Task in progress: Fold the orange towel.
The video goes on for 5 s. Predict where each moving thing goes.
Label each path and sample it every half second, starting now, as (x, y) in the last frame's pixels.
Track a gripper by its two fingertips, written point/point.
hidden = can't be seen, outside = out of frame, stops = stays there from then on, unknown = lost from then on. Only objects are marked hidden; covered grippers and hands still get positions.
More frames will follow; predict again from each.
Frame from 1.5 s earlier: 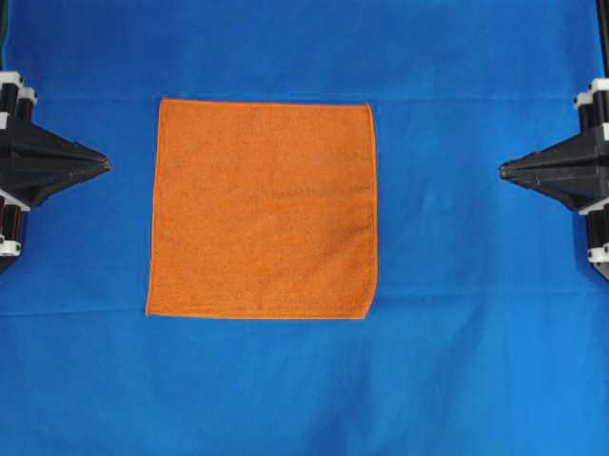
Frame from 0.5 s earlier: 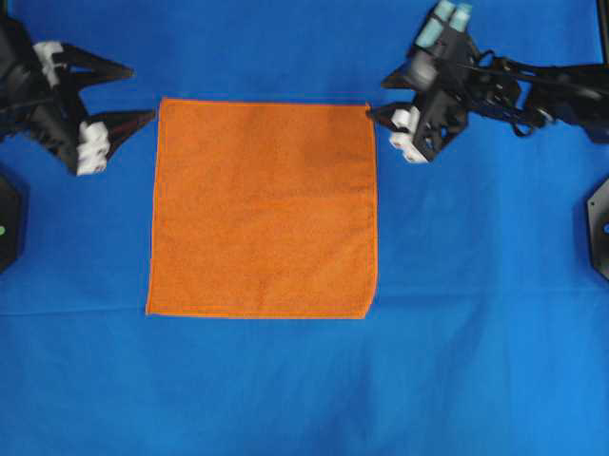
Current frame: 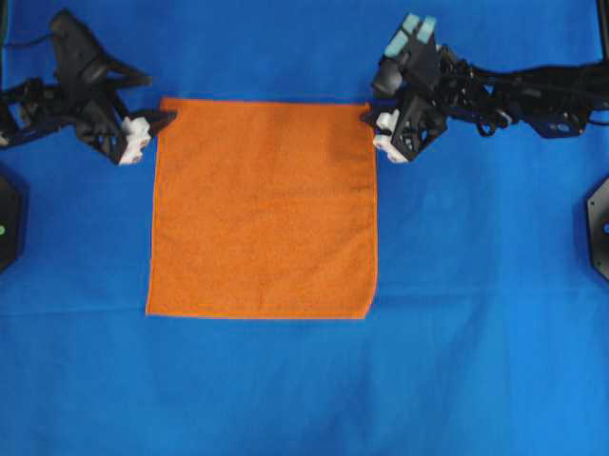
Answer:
orange towel: (263, 209) (263, 207) (263, 205) (262, 208) (261, 234) (261, 255) (262, 257) (263, 258) (263, 258) (263, 258) (263, 250)
robot's left gripper: (150, 76)/(180, 120) (169, 110)/(173, 117) (171, 104)/(173, 107) (166, 114)/(167, 118) (156, 194)/(157, 198) (151, 261)/(151, 265) (159, 269)/(159, 283) (159, 255)/(156, 301) (157, 189)/(161, 234) (160, 186)/(168, 227) (162, 194)/(168, 219)
robot's right gripper: (356, 126)/(379, 86) (361, 115)/(369, 102) (361, 111)/(369, 97) (361, 117)/(369, 102) (361, 211)/(364, 194) (371, 278)/(372, 260) (370, 298)/(371, 280) (357, 326)/(358, 272) (357, 236)/(369, 187) (357, 235)/(370, 189) (358, 245)/(364, 216)

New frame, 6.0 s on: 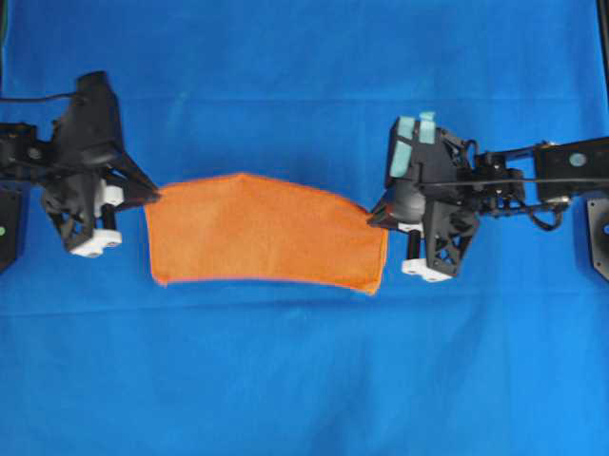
orange towel: (265, 233) (272, 215) (318, 176) (328, 172) (385, 175) (397, 185) (359, 195) (353, 195) (340, 190) stops
robot's left gripper: (160, 193)/(160, 198) (165, 196)/(165, 200) (248, 250)/(247, 255) (342, 275)/(341, 281) (403, 282)/(401, 288) (407, 291)/(406, 296) (336, 287)/(336, 292) (332, 280)/(331, 297) (321, 261)/(316, 316) (259, 242)/(251, 301) (203, 169)/(202, 229)
robot's right gripper: (367, 229)/(369, 209) (369, 213)/(372, 193) (375, 96)/(383, 77) (332, 51)/(339, 32) (378, 58)/(386, 40) (392, 74)/(400, 56) (329, 84)/(334, 66) (328, 99)/(337, 68) (326, 113)/(339, 59) (366, 130)/(380, 71) (423, 197)/(429, 136)

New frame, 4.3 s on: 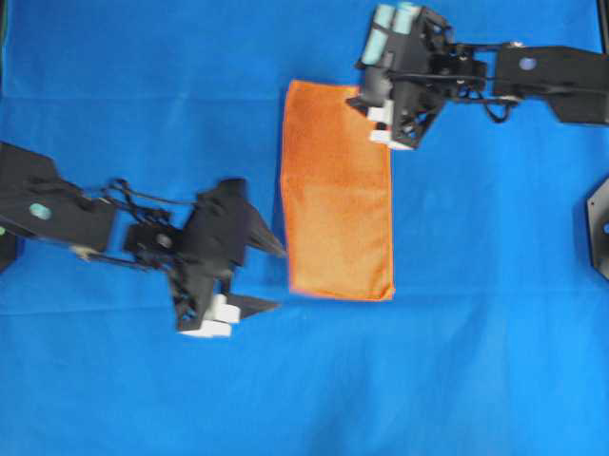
orange towel: (337, 191) (336, 191) (336, 192) (336, 192) (336, 192) (335, 190) (333, 187) (333, 182) (333, 184) (334, 205) (332, 225)
robot's left gripper: (287, 251)/(280, 308) (230, 201)/(225, 261) (197, 166)/(196, 225) (228, 120)/(236, 176) (284, 63)/(302, 110) (293, 74)/(309, 110) (301, 93)/(303, 99) (298, 79)/(300, 85) (303, 79)/(305, 86) (290, 160)/(291, 167) (283, 237)/(283, 244)
robot's right gripper: (343, 111)/(357, 55) (400, 183)/(408, 121) (426, 202)/(431, 142) (408, 151)/(424, 96) (377, 115)/(400, 70) (377, 120)/(399, 80) (384, 114)/(392, 99) (381, 95)/(389, 79) (385, 92)/(394, 76) (384, 173)/(389, 153) (377, 254)/(379, 235)

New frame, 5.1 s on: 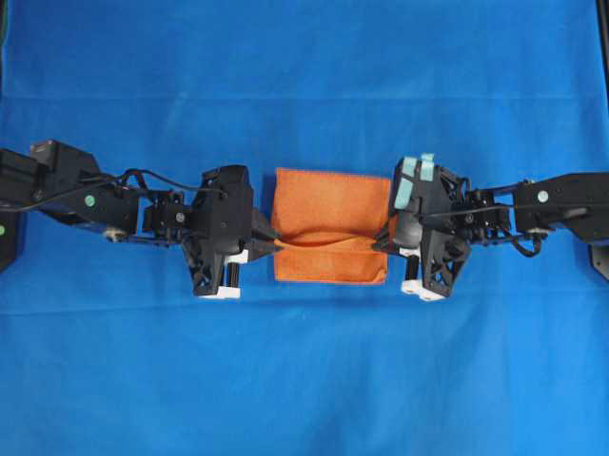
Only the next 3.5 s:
robot's left gripper: (282, 241)/(282, 248) (286, 229)/(284, 264) (261, 214)/(257, 253) (162, 183)/(157, 229) (94, 180)/(87, 225) stops
robot's right gripper: (375, 258)/(378, 239) (369, 281)/(376, 230) (383, 279)/(384, 223) (465, 233)/(462, 168) (518, 222)/(516, 160) (515, 226)/(513, 164) stops

